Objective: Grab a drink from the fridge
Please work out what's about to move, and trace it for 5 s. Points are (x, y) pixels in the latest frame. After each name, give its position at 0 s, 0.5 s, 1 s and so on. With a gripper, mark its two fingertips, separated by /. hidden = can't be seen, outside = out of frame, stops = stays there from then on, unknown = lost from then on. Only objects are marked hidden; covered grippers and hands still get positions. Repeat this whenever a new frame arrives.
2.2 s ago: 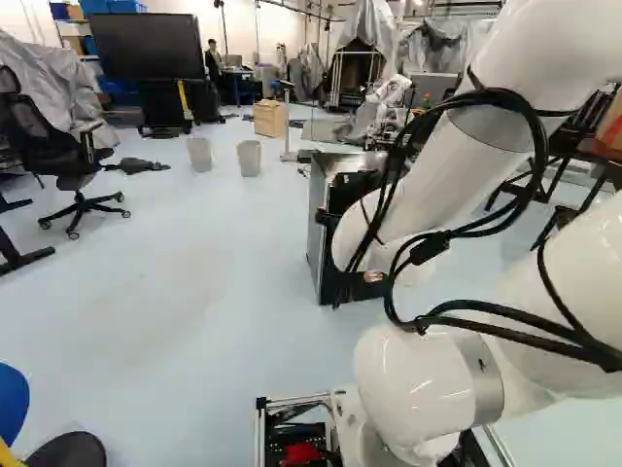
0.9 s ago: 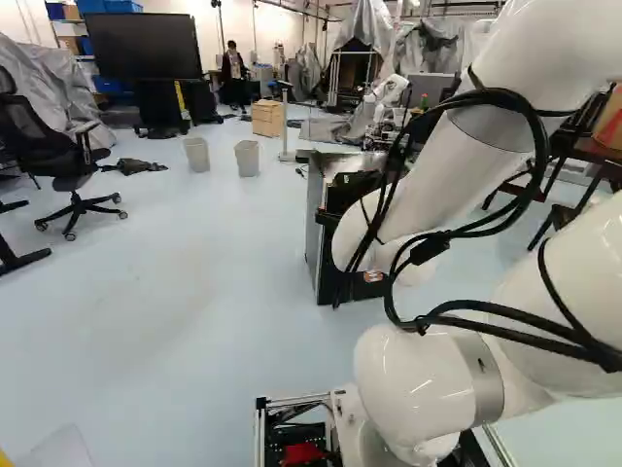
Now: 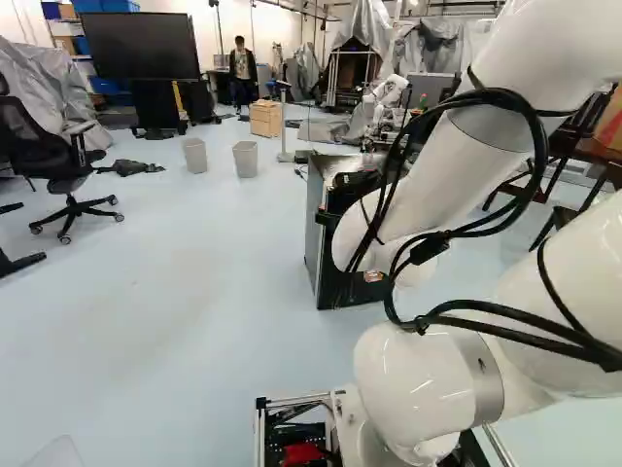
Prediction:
robot gripper: (374, 198)/(411, 198) (374, 198)/(411, 198) (373, 198)/(410, 198) (368, 195)/(403, 199) (356, 189)/(385, 202) (347, 184)/(369, 207) (345, 182)/(358, 211) (348, 180)/(354, 213) (352, 180)/(355, 212) (353, 182)/(355, 214) (353, 185)/(354, 217)

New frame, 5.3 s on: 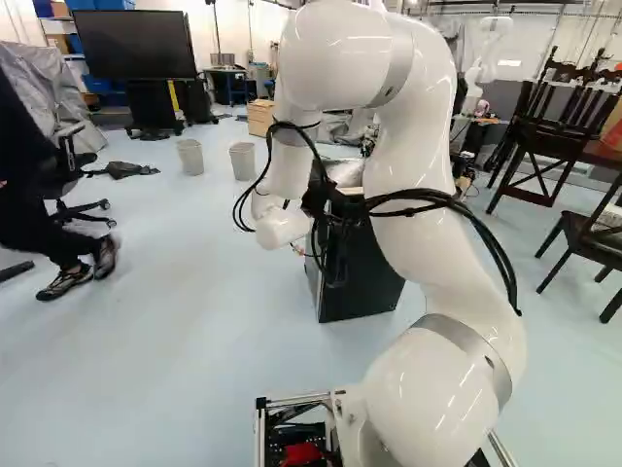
black mini fridge door: (369, 255) (369, 255) (369, 255) (369, 255) (369, 255) (371, 259) (374, 265) (377, 271) (383, 277) (391, 283) (400, 289)
robot gripper: (353, 187)/(354, 219) (353, 193)/(355, 224) (351, 193)/(352, 223) (351, 198)/(353, 221) (352, 203)/(354, 221) (357, 209)/(359, 225) (363, 215)/(365, 230) (370, 220)/(372, 234) (381, 228)/(382, 241) (395, 237)/(394, 249) (412, 246)/(410, 258)

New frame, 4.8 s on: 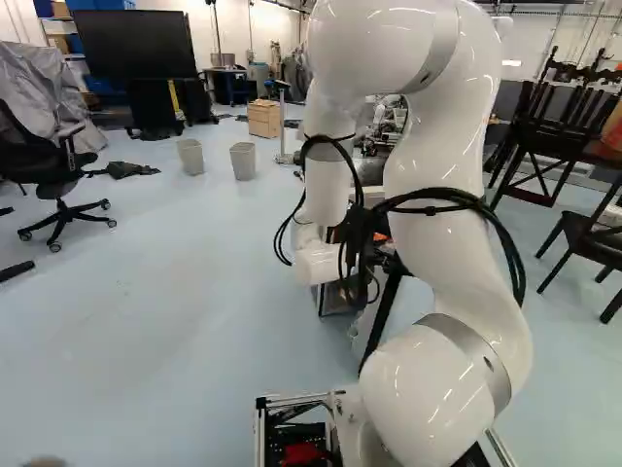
black mini fridge door: (397, 287) (409, 292) (424, 294) (439, 293) (452, 290) (461, 286) (466, 283) stops
robot gripper: (404, 243)/(402, 255) (429, 251)/(427, 263) (458, 257)/(456, 270) (486, 260)/(484, 274) (509, 262)/(507, 277) (527, 263)/(525, 280) (539, 259)/(535, 282) (534, 244)/(530, 275) (510, 235)/(508, 265) (482, 227)/(487, 255) (451, 222)/(466, 244)

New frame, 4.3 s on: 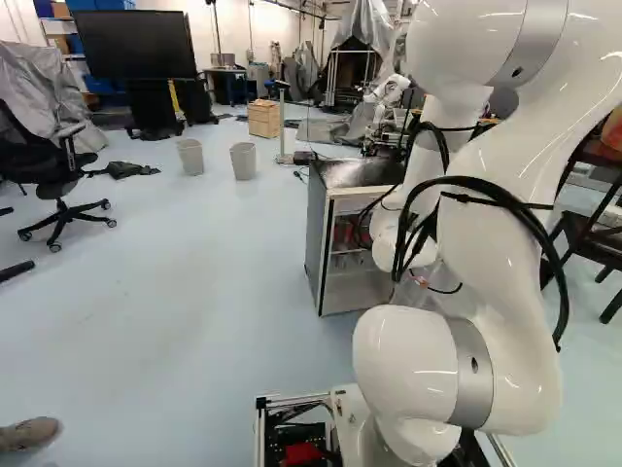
robot gripper: (497, 230)/(497, 260) (466, 225)/(476, 249) (436, 223)/(455, 241) (408, 224)/(434, 236) (381, 226)/(412, 232) (367, 229)/(400, 231) (359, 231)/(390, 231) (354, 231)/(385, 231) (352, 231)/(381, 231) stops

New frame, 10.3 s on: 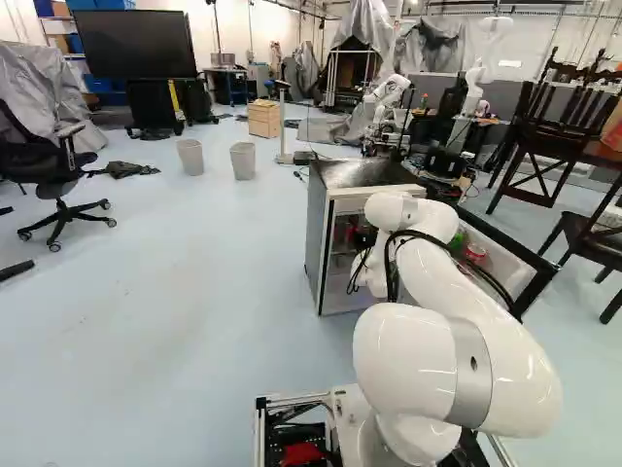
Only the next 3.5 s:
drink bottle with red label: (364, 238) (364, 238) (367, 238) (370, 238) (373, 237) stops
robot gripper: (359, 234)/(371, 234) (359, 234)/(371, 234) (361, 234)/(374, 234) (363, 234)/(377, 234) (366, 234)/(380, 234) (368, 234)/(383, 234) stops

